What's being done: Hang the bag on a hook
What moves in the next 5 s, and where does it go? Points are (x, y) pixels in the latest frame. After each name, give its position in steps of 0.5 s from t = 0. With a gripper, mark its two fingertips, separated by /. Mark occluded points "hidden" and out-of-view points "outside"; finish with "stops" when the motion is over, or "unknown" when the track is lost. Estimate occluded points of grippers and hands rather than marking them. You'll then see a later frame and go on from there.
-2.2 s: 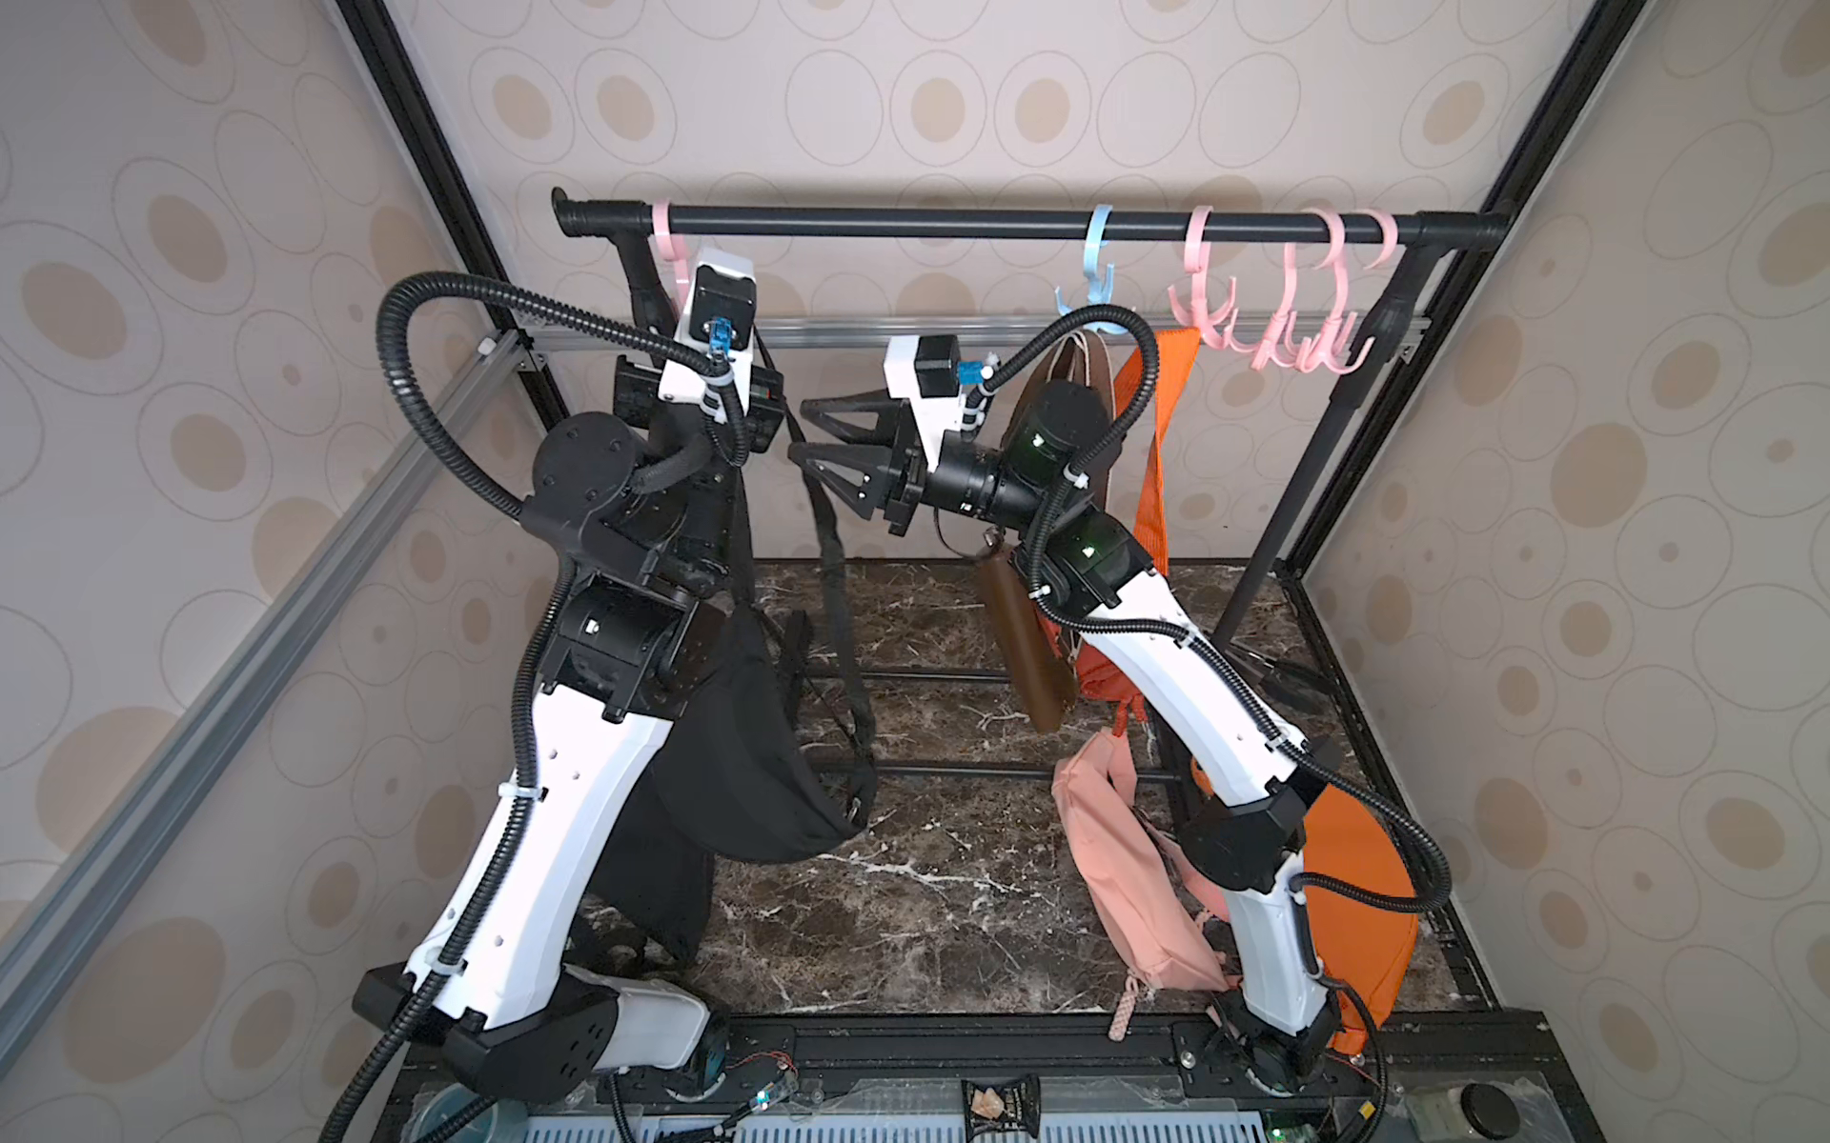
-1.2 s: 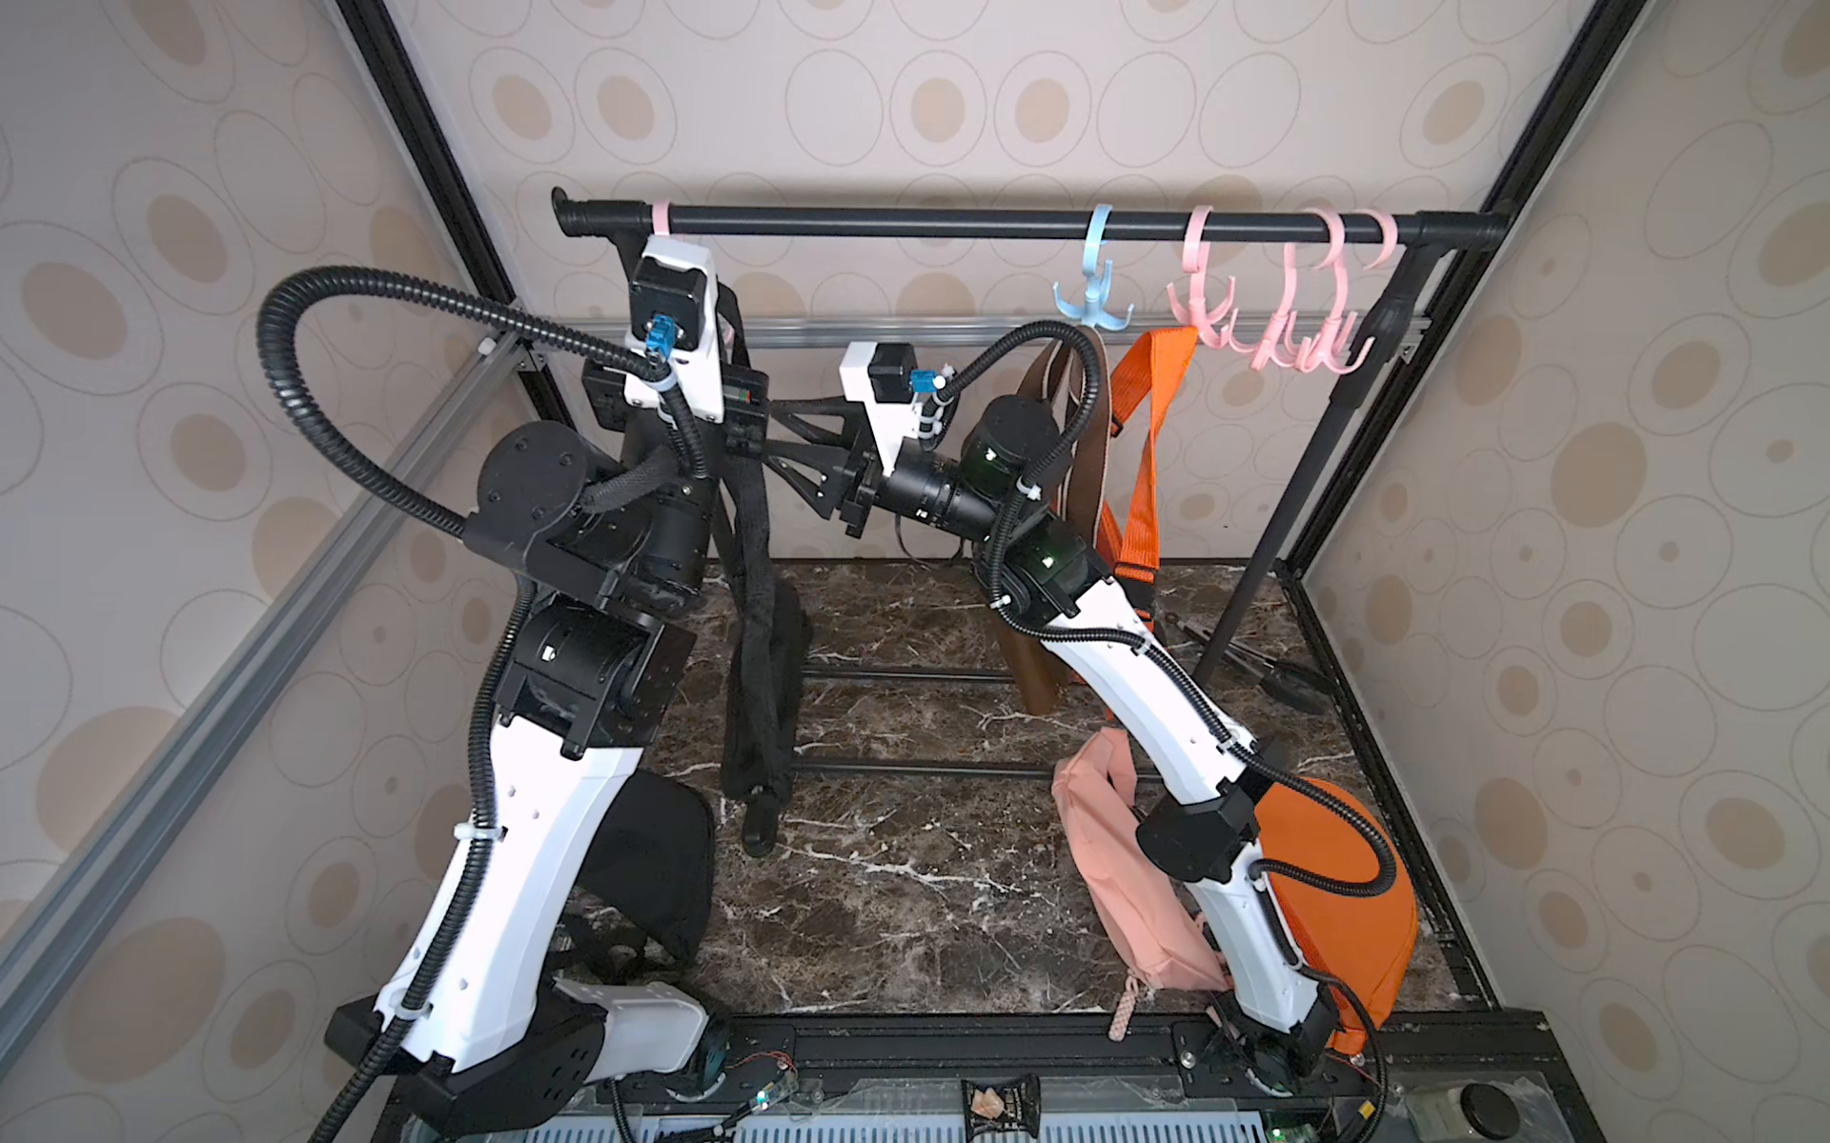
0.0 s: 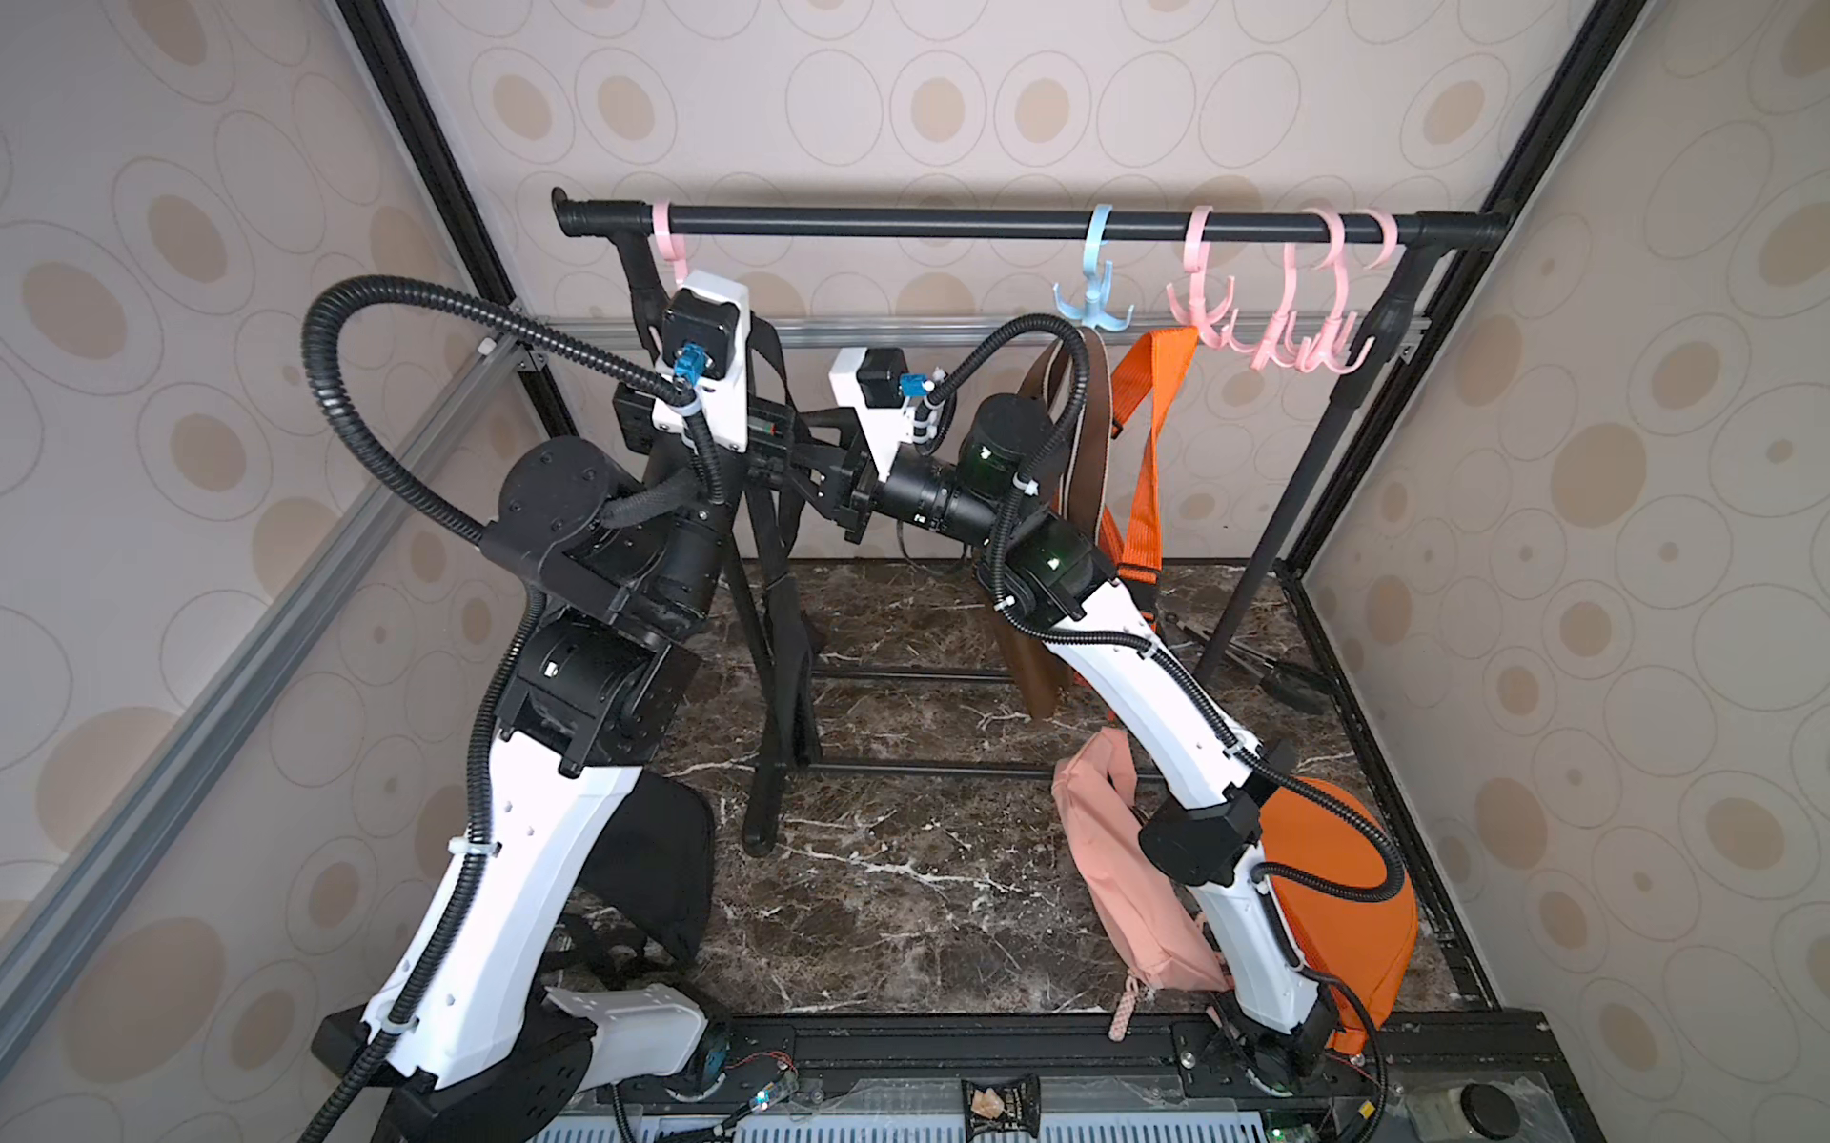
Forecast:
black crescent sling bag: (786, 634) (809, 704) (853, 615) (845, 713) (861, 727) (887, 708) (966, 776) (964, 752) (937, 756) (992, 814) (990, 802)
pink multi-prong hook: (683, 291) (683, 294) (683, 294) (683, 294) (684, 294) (686, 294) (693, 287) (706, 281) (717, 277) stops
robot's left gripper: (755, 316)/(755, 316) (704, 373)/(768, 390) (638, 440)/(765, 462) (725, 451)/(832, 487) (741, 567)/(833, 630) (682, 405)/(789, 420) (651, 323)/(747, 329) (708, 336)/(778, 345) (730, 323)/(782, 331) (755, 325)/(797, 335) (797, 328)/(829, 338)
robot's right gripper: (754, 446)/(765, 423) (803, 402)/(803, 402) (881, 341)/(881, 341) (888, 356)/(888, 356) (867, 386)/(867, 386) (932, 418)/(932, 418) (940, 473)/(940, 473) (948, 482)/(948, 482) (943, 489)/(943, 489) stops

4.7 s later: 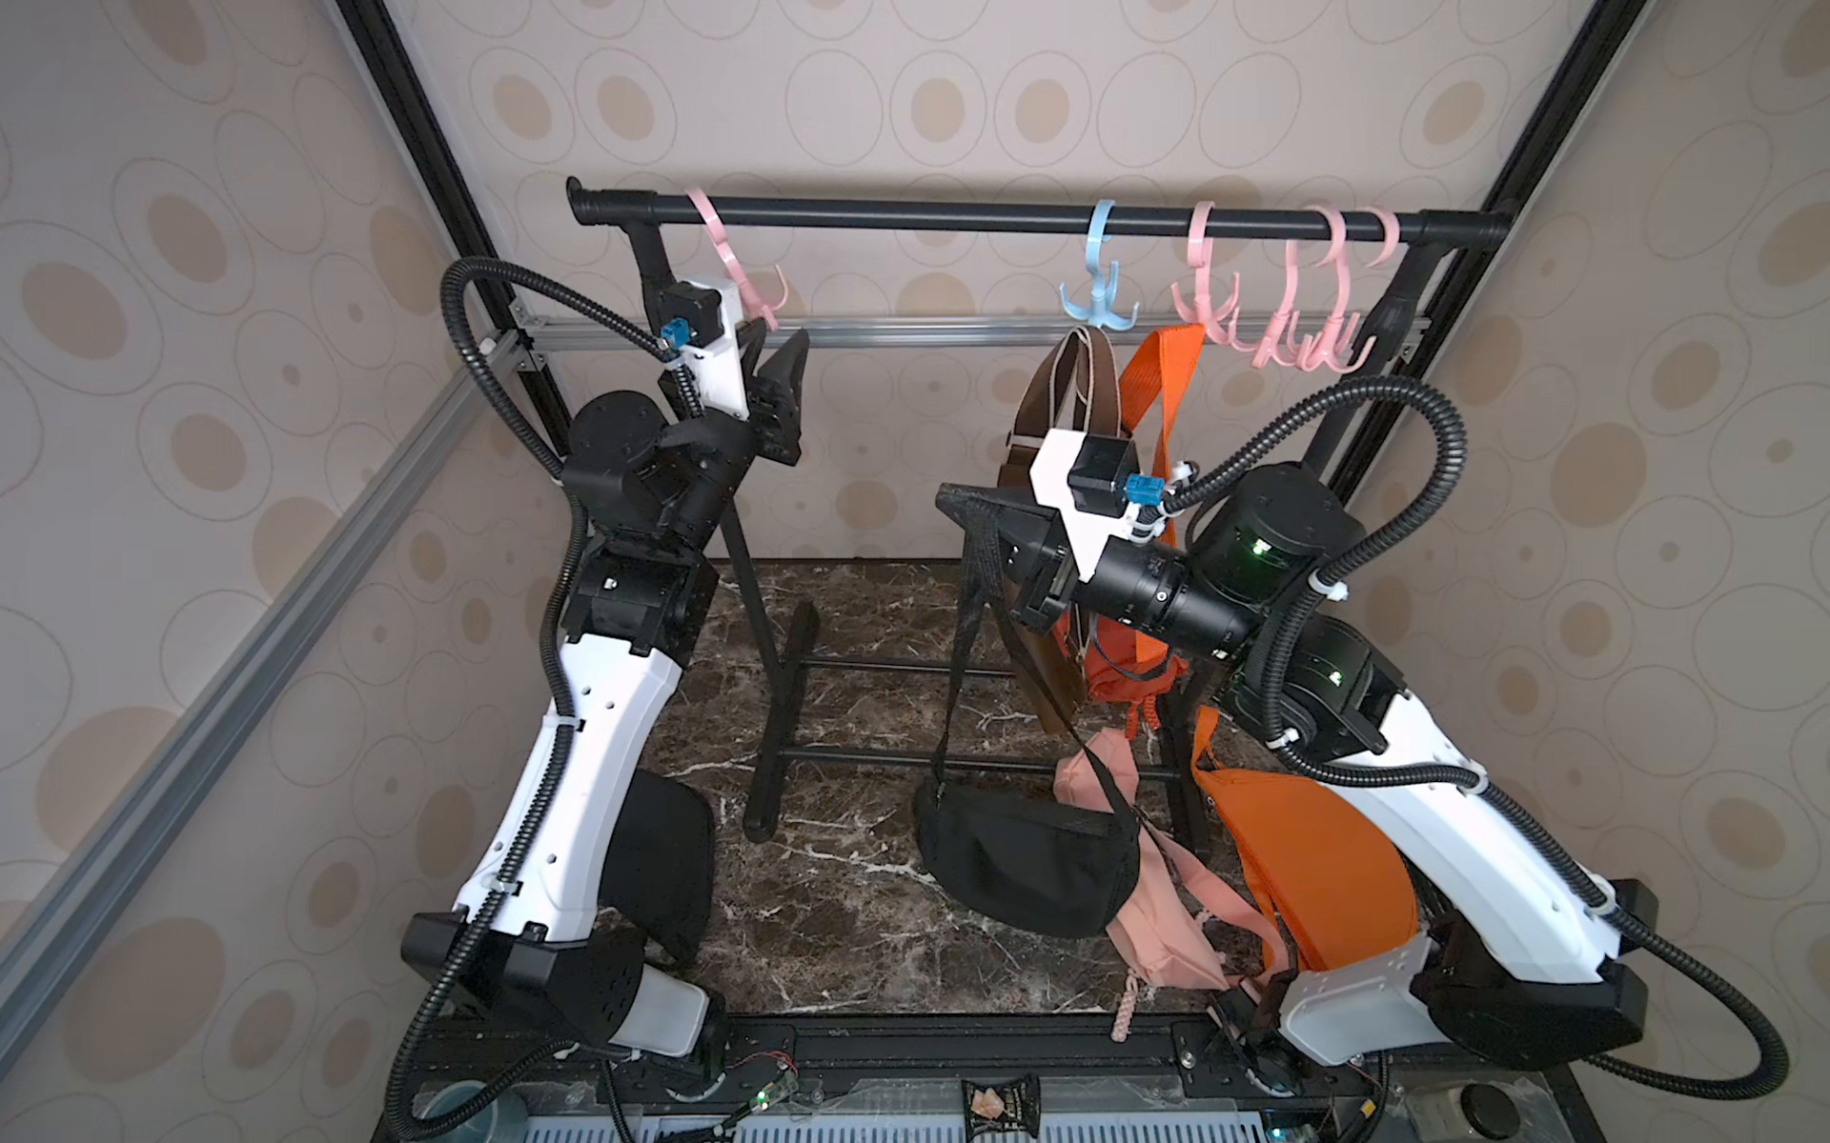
black crescent sling bag: (1026, 829) (965, 784) (960, 805) (965, 796) (958, 783) (995, 837) (953, 782) (968, 790) (964, 766) (913, 678) (922, 699)
pink multi-prong hook: (735, 269) (729, 279) (746, 278) (737, 279) (764, 274) (811, 271) (905, 274) (942, 289) (973, 299) stops
robot's left gripper: (769, 325)/(803, 334) (825, 324)/(859, 337) (831, 365)/(898, 397) (675, 263)/(783, 287) (744, 272)/(835, 299) (852, 281)/(932, 322) (934, 295)/(1013, 351) (850, 389)/(943, 443) (813, 421)/(912, 507) (892, 481)/(959, 579) (918, 493)/(918, 493)
robot's right gripper: (938, 495)/(938, 495) (936, 498)/(936, 498) (941, 499)/(941, 499) (936, 506)/(936, 506) (934, 514)/(934, 514) (937, 526)/(937, 526) (949, 520)/(949, 520) (958, 492)/(958, 492) (900, 429)/(900, 429) (899, 379)/(899, 379) (902, 403)/(902, 403)

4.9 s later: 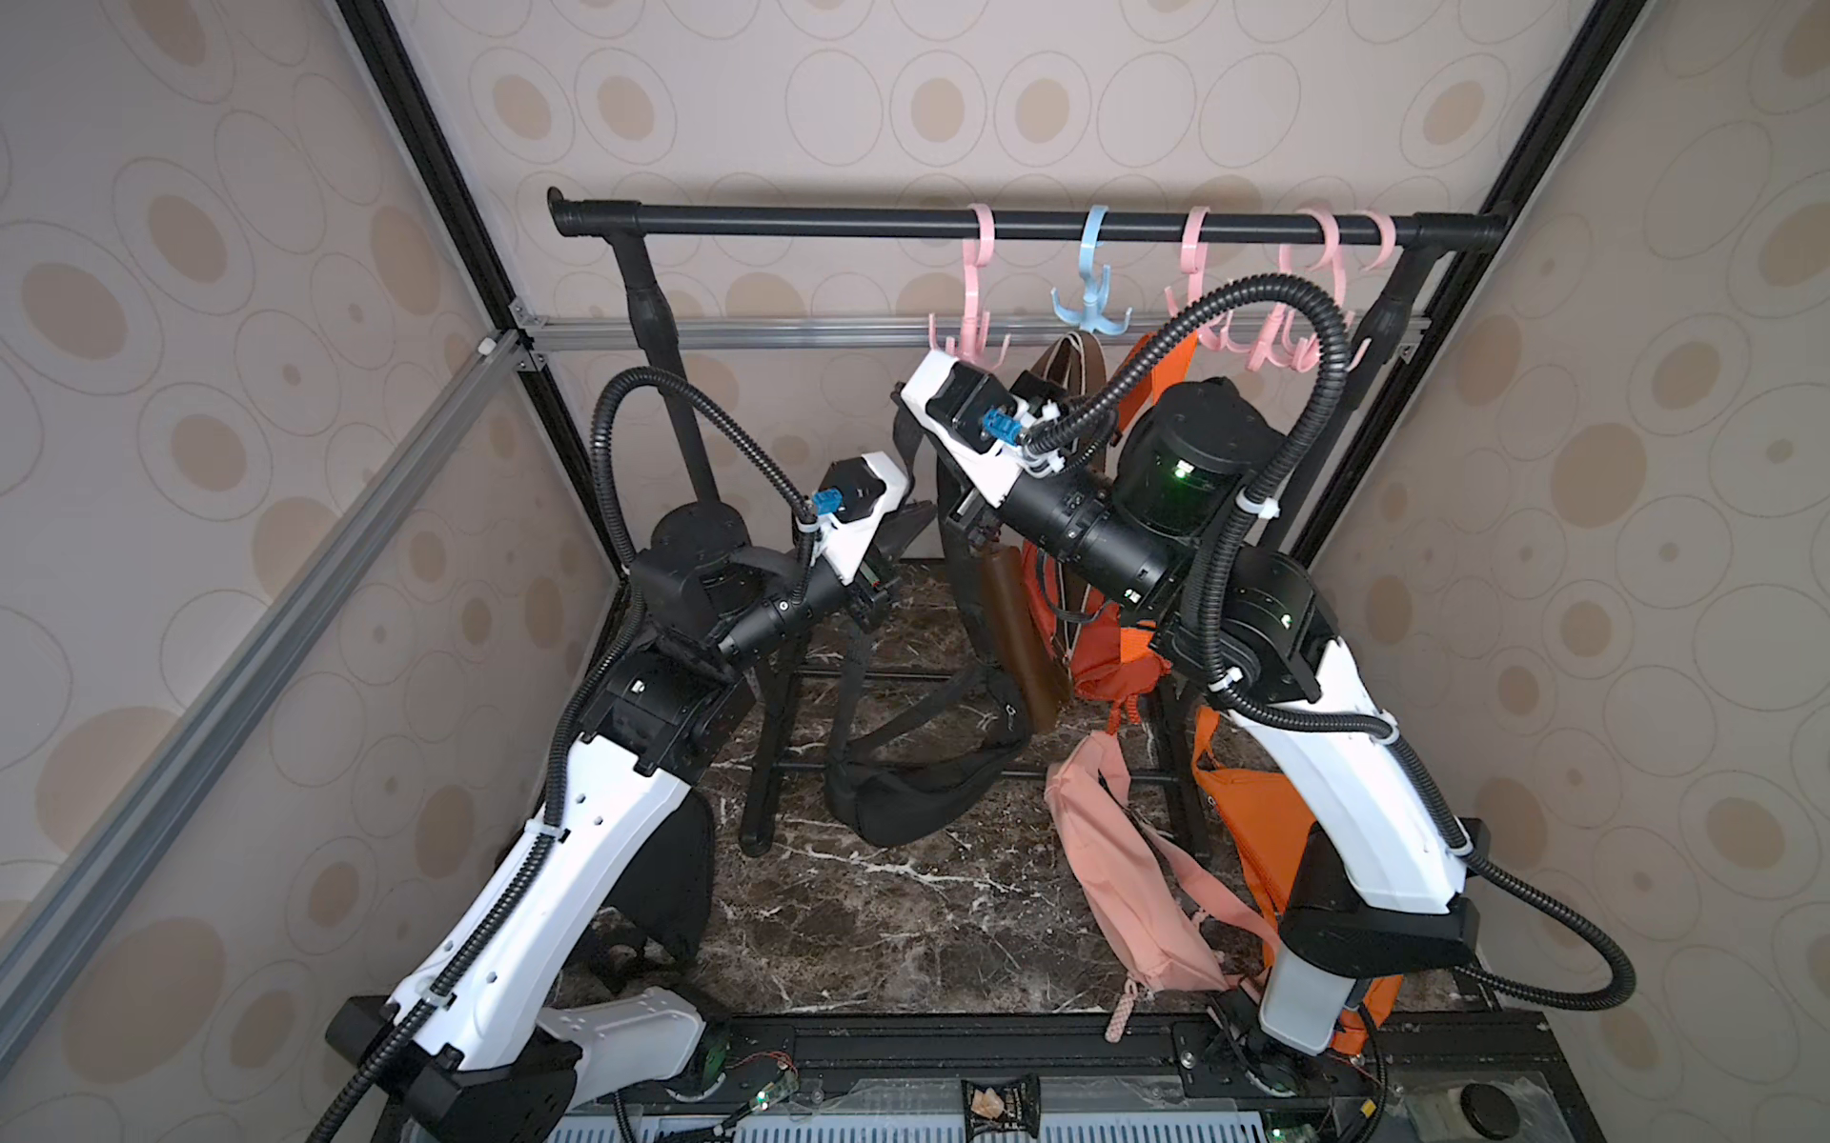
black crescent sling bag: (921, 714) (925, 636) (929, 557) (923, 574) (934, 608) (945, 624) (947, 615) stops
robot's left gripper: (936, 511)/(936, 511) (869, 320)/(869, 320) (901, 297)/(902, 298) (904, 321)/(904, 321) (899, 403)/(906, 406) (858, 391)/(934, 416) (763, 412)/(865, 432) (728, 519)/(828, 527) (680, 635)/(772, 615) (670, 803)/(723, 737) (639, 906)/(660, 822)
robot's right gripper: (896, 392)/(896, 392) (984, 373)/(984, 373) (1032, 338)/(1032, 338) (1029, 354)/(1029, 354) (1000, 409)/(1000, 409) (956, 452)/(973, 432) (967, 468)/(1017, 423) (910, 613)/(964, 554) (831, 813)/(862, 749) (866, 761)/(904, 703) (869, 774)/(905, 717)

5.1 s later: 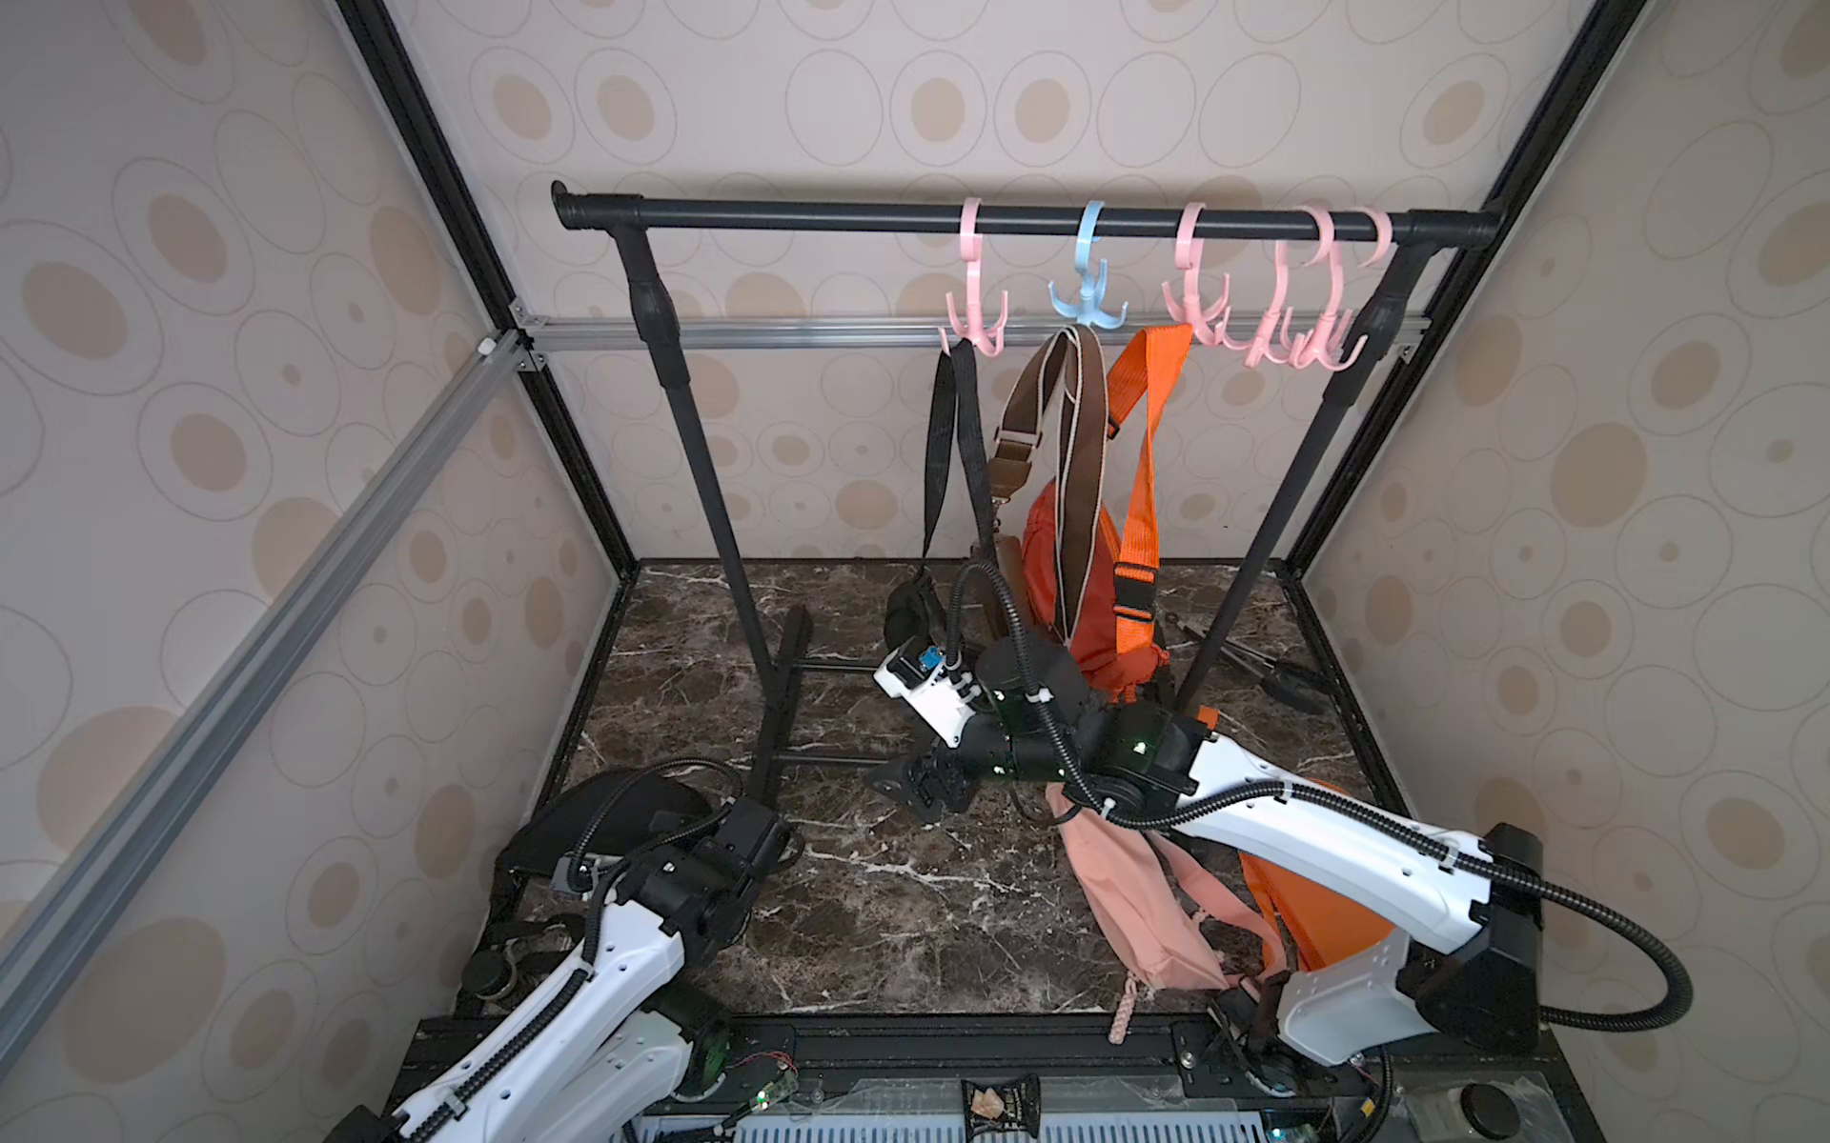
black wide-strap bag: (603, 866) (603, 866) (603, 866) (603, 866) (600, 857) (600, 823) (635, 772) (721, 720) (779, 674) (807, 625) (875, 643)
robot's left gripper: (635, 913)/(656, 829) (593, 945)/(622, 854) (613, 954)/(633, 868) (640, 942)/(649, 903) (662, 894)/(662, 893) (685, 762)/(685, 762) (684, 624)/(684, 624) (672, 514)/(672, 513) (711, 494)/(711, 494) (763, 464)/(763, 463) (827, 398)/(828, 398)
robot's right gripper: (865, 776)/(902, 719) (849, 780)/(884, 725) (842, 788)/(876, 734) (839, 787)/(872, 733) (843, 782)/(878, 729) (850, 759)/(886, 703) (859, 763)/(894, 706) (838, 780)/(861, 719) (769, 738)/(791, 693) (781, 719)/(803, 679) (932, 669)/(956, 607)

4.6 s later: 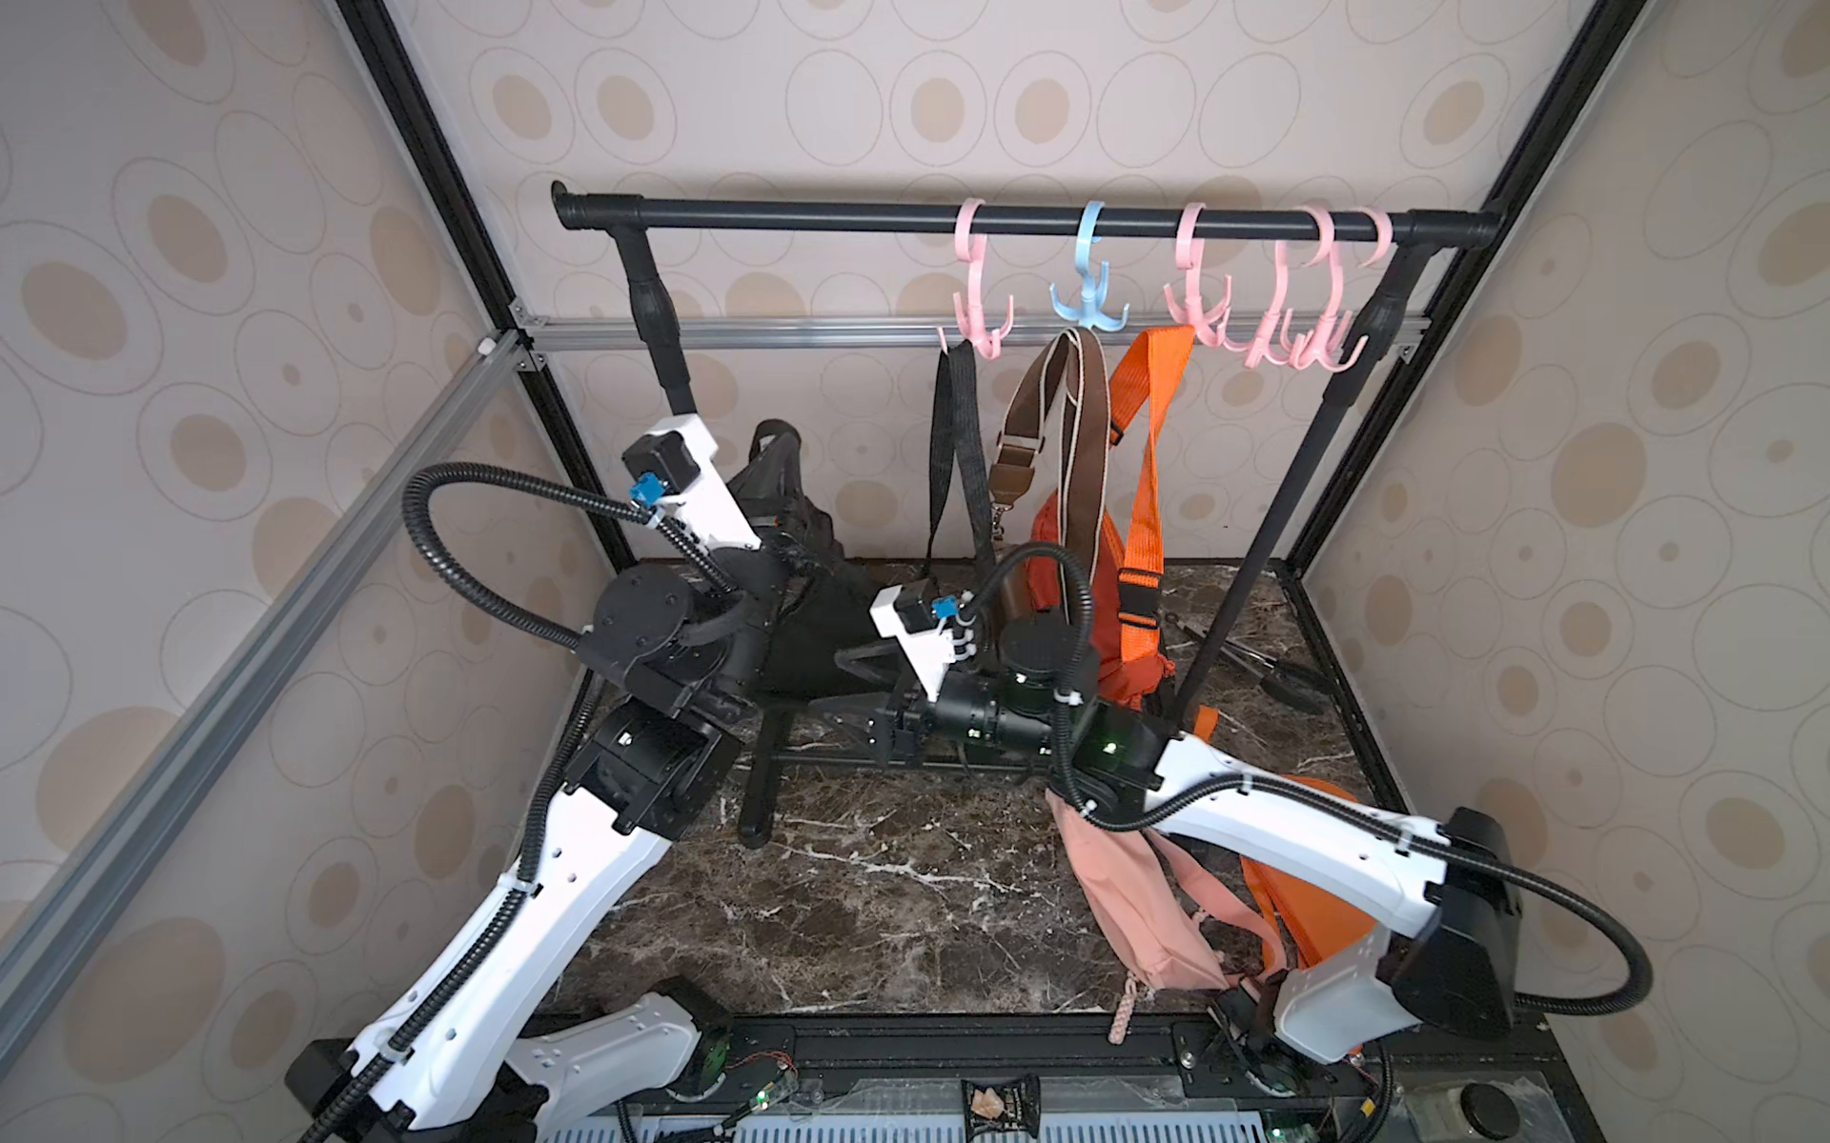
black wide-strap bag: (812, 612) (898, 654) (896, 737) (892, 843) (912, 757) (932, 783) (973, 712) (956, 675) (900, 662) (938, 650) (953, 705)
robot's left gripper: (794, 439)/(794, 439) (838, 416)/(838, 416) (917, 537)/(917, 537) (907, 581)/(907, 581) (932, 577)/(932, 577) (927, 596)/(927, 596) (896, 593)/(909, 651) (947, 510)/(981, 624) (912, 535)/(948, 627) (907, 598)/(929, 711) (950, 583)/(989, 668)
robot's right gripper: (811, 704)/(835, 660) (964, 676)/(987, 608) (981, 646)/(1018, 585) (935, 702)/(952, 635) (902, 709)/(910, 652) (921, 630)/(922, 628) (984, 572)/(984, 572) (1002, 516)/(1002, 516) (921, 504)/(921, 504) (967, 447)/(967, 447) (965, 460)/(965, 460)

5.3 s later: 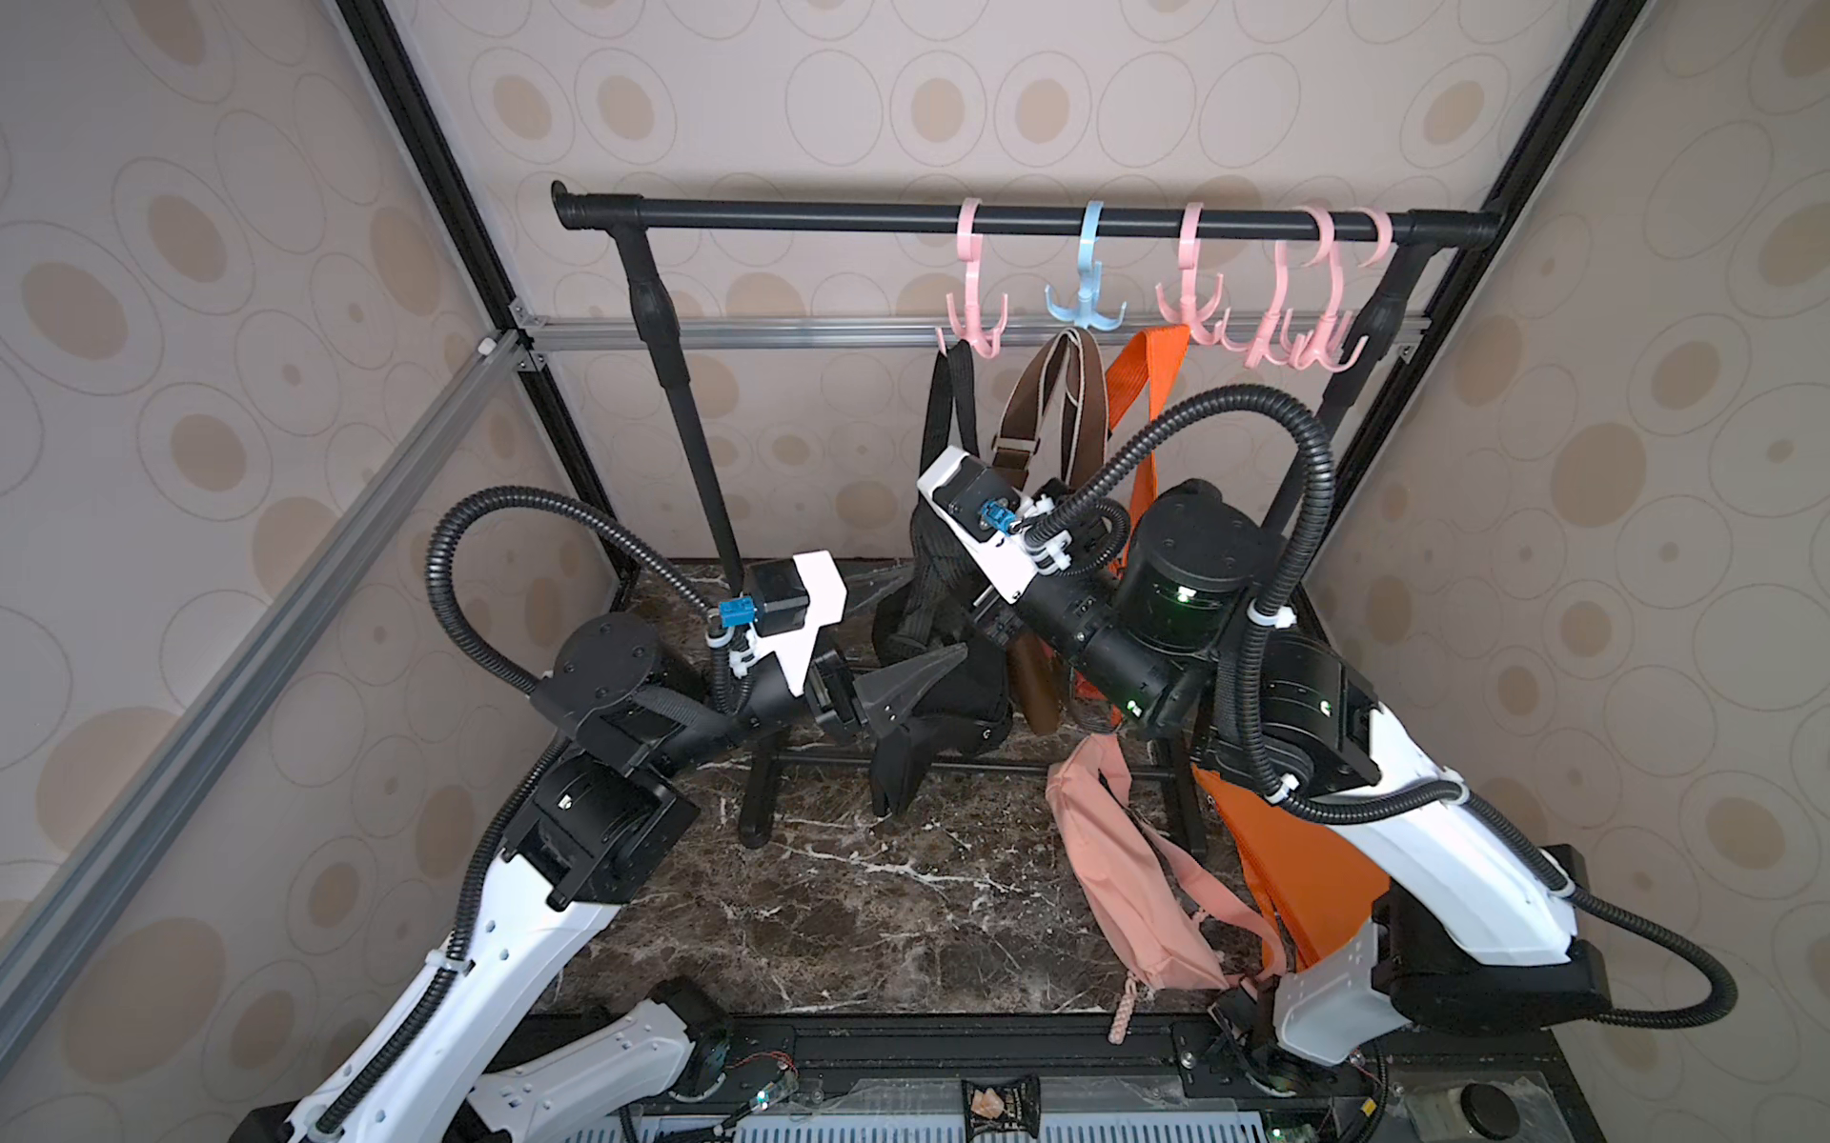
black wide-strap bag: (938, 672) (969, 706) (969, 680) (921, 670) (908, 636) (904, 603) (922, 594) (941, 586) (948, 603) (937, 589) (961, 594)
robot's left gripper: (928, 574)/(965, 649) (977, 591)/(977, 591) (939, 572)/(940, 572) (879, 507)/(879, 508) (895, 412)/(895, 412) (938, 365)/(938, 365) (962, 373)/(962, 373) stops
robot's right gripper: (946, 492)/(946, 492) (996, 498)/(996, 498) (996, 513)/(996, 513) (980, 528)/(980, 528) (997, 524)/(1034, 487) (1011, 489)/(1080, 424) (965, 508)/(1004, 450) (960, 462)/(995, 425) (992, 553)/(1020, 486) (933, 457)/(965, 411) (969, 436)/(997, 399)

